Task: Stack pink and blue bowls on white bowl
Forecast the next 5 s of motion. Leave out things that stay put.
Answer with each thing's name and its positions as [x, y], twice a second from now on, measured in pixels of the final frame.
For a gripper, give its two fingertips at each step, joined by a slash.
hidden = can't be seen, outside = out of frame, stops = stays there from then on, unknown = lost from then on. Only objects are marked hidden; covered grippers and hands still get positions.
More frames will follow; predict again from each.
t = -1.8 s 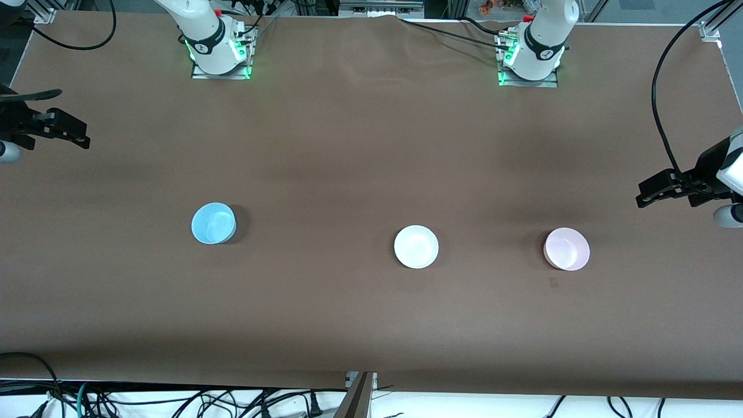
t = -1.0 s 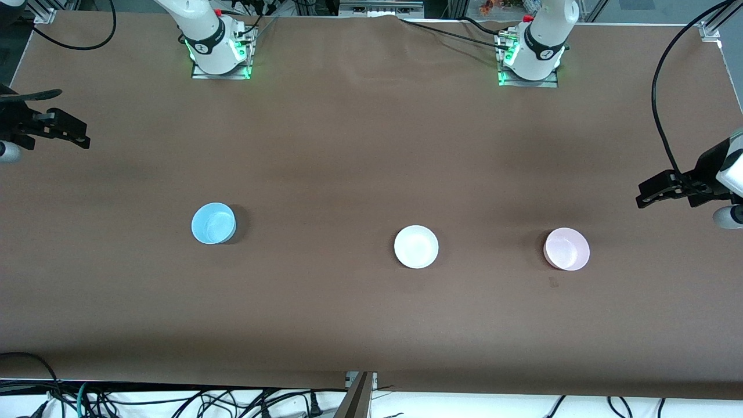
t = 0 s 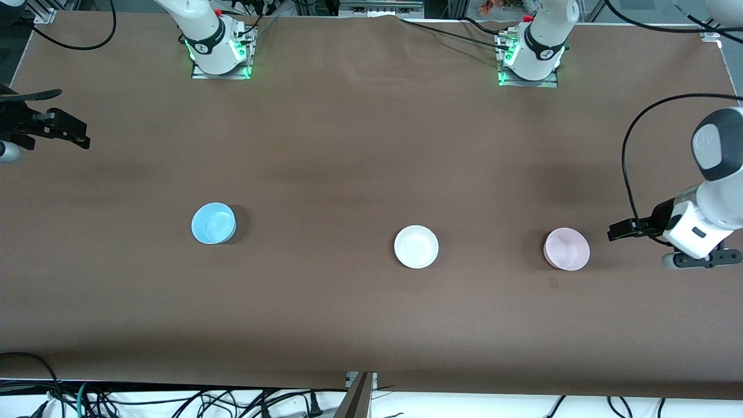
robot's left gripper: [610, 237]/[647, 234] [584, 249]/[616, 248] [579, 249]/[611, 248] [575, 252]/[605, 251] [576, 251]/[604, 251] [575, 247]/[603, 246] [577, 245]/[601, 244] [577, 244]/[598, 243] stops
robot's right gripper: [35, 145]/[86, 145] [35, 146]/[86, 145] [37, 149]/[87, 148] [51, 154]/[101, 151] [86, 175]/[131, 172] [127, 208]/[167, 203] [162, 226]/[196, 223] [181, 226]/[214, 225] [178, 225]/[211, 226] [164, 226]/[195, 227] [172, 223]/[201, 226]

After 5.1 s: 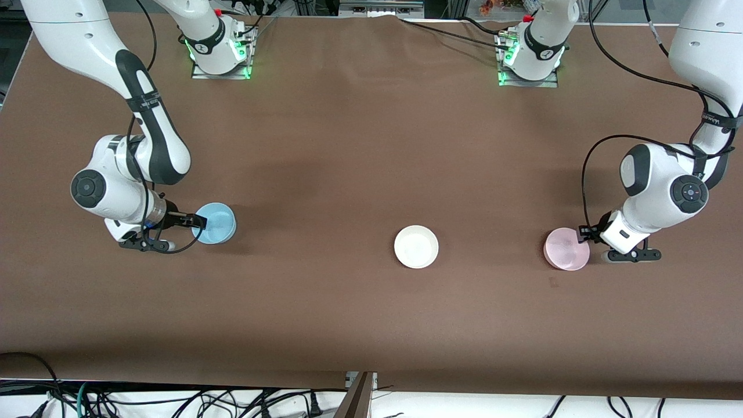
pink bowl: [567, 248] [567, 248] [567, 246] [566, 243] [561, 245] [537, 249] [502, 251] [467, 241] [436, 233] [426, 235] [419, 234]
robot's left gripper: [579, 240]/[594, 240] [580, 240]/[593, 239] [581, 240]/[590, 240] [585, 242]/[586, 242] [585, 242]/[586, 242] [558, 248]/[559, 248] [520, 244]/[520, 244] [472, 230]/[472, 229] [453, 223]/[454, 222] [441, 225]/[442, 225] [435, 224]/[435, 223]
robot's right gripper: [173, 223]/[202, 226] [175, 221]/[204, 224] [178, 219]/[206, 223] [181, 220]/[207, 223] [184, 220]/[207, 223] [184, 220]/[207, 223] [187, 221]/[205, 223] [195, 222]/[200, 223] [197, 222]/[198, 222] [197, 222]/[198, 222] [205, 220]/[206, 220]

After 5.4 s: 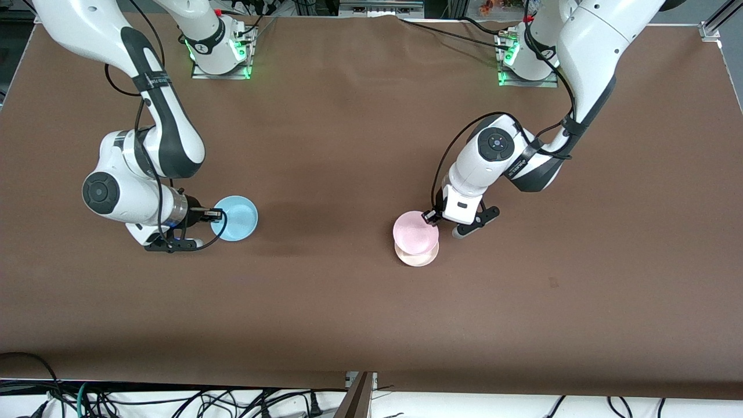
pink bowl: [416, 232] [416, 239] [415, 244] [414, 247] [416, 250] [416, 250] [416, 250] [416, 250] [416, 250] [416, 250] hidden
blue bowl: [234, 218] [245, 217] [262, 216] [288, 214] [306, 214] [327, 221] [353, 227] [383, 232] [406, 233] [415, 236] [416, 243]
robot's left gripper: [432, 223]/[432, 223] [434, 228]/[434, 228] [431, 235]/[432, 235] [430, 237]/[431, 236] [430, 240]/[434, 238] [428, 249]/[439, 242] [449, 260]/[460, 252] [488, 262]/[501, 254] [537, 255]/[554, 248] [567, 246]/[586, 240] [589, 238]/[609, 232]
robot's right gripper: [215, 219]/[216, 219] [228, 219]/[229, 219] [239, 219]/[240, 219] [268, 214]/[269, 214] [287, 213]/[288, 213] [308, 218]/[308, 218] [334, 223]/[334, 223] [363, 225]/[363, 226] [392, 227]/[393, 228] [398, 234]/[399, 234] [398, 235]/[399, 235]

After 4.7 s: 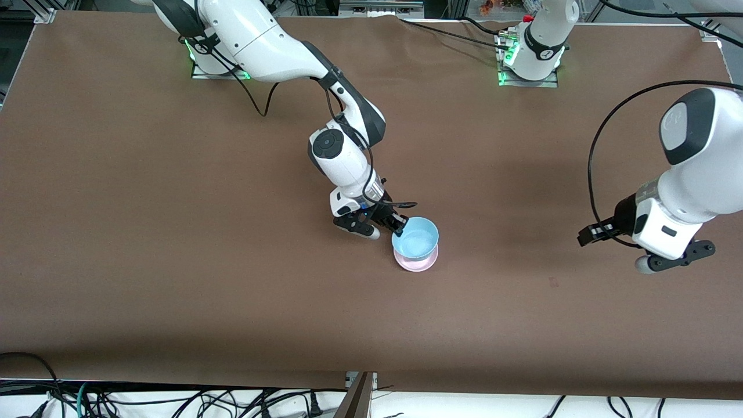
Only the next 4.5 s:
robot's left gripper: [579, 242]/[599, 236] [589, 237]/[609, 231] [597, 233]/[618, 228] [603, 227]/[625, 221] [600, 208]/[624, 202] [613, 182]/[643, 178] [626, 178]/[663, 174] [633, 201]/[676, 198] [645, 207]/[690, 204] [638, 211]/[681, 209]
robot's right gripper: [399, 234]/[399, 235] [395, 236]/[400, 237] [381, 229]/[407, 237] [308, 224]/[344, 224] [214, 206]/[253, 197] [122, 178]/[166, 172] [52, 136]/[105, 132] [62, 118]/[113, 115] stops

